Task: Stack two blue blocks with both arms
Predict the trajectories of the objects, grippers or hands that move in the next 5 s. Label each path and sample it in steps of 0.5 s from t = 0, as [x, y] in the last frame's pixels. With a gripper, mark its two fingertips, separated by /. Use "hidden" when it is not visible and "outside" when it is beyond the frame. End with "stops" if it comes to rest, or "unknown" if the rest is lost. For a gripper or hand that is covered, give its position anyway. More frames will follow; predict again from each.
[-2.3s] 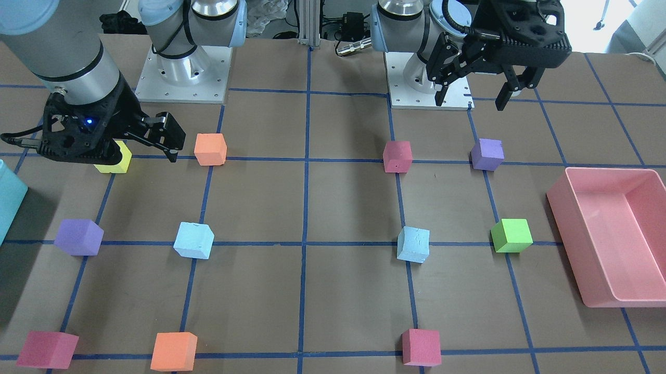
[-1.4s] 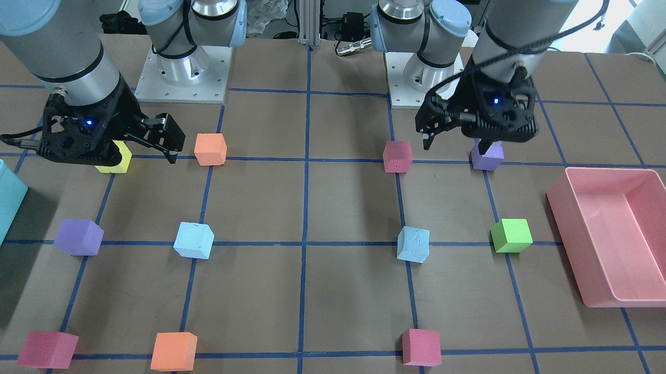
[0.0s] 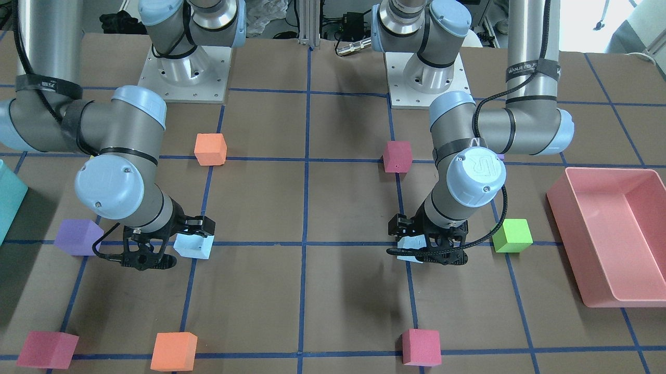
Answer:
light blue block: [194, 240] [196, 240] [198, 239] [215, 256] [245, 288] [269, 309] [289, 321] [298, 330] stops
light blue block: [413, 244] [413, 244] [413, 244] [412, 244] [411, 245] [412, 252] [416, 262] [421, 270] [421, 275] [412, 279] [381, 295]
robot's left gripper: [436, 241]/[398, 238] [432, 243]/[395, 240] [431, 243]/[394, 240] [426, 244]/[395, 241] [417, 244]/[397, 243] [420, 253]/[400, 251] [427, 263]/[405, 261] [432, 269]/[410, 267] [432, 272]/[409, 271] [429, 274]/[406, 273] [409, 285]/[386, 285]
robot's right gripper: [204, 233]/[164, 230] [209, 242]/[170, 240] [210, 248]/[180, 246] [216, 249]/[193, 248] [256, 288]/[230, 288] [294, 324]/[268, 327] [309, 325]/[284, 330] [311, 330]/[286, 335] [313, 338]/[288, 341] [316, 332]/[272, 333] [254, 307]/[204, 304]

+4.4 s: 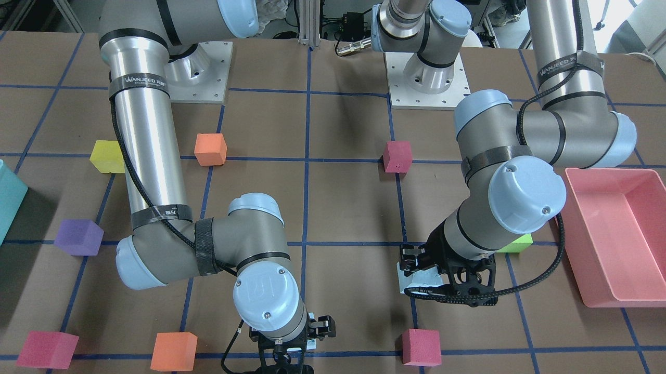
light blue block: [418, 276] [387, 292] [354, 308] [304, 331] stops
robot's left gripper: [429, 273]/[406, 272] [417, 283]/[394, 282] [368, 299]/[343, 302] [327, 319]/[302, 323] [317, 321]/[293, 325] [316, 324]/[292, 328] [313, 325]/[287, 330] [319, 321]/[274, 328] [344, 302]/[295, 306] [405, 232]/[355, 225] [435, 158]/[386, 150]
robot's right gripper: [319, 334]/[276, 337] [272, 314]/[223, 312] [210, 252]/[158, 249] [195, 179]/[145, 179] [198, 154]/[148, 154] [195, 143]/[145, 143] [189, 142]/[139, 140] stops

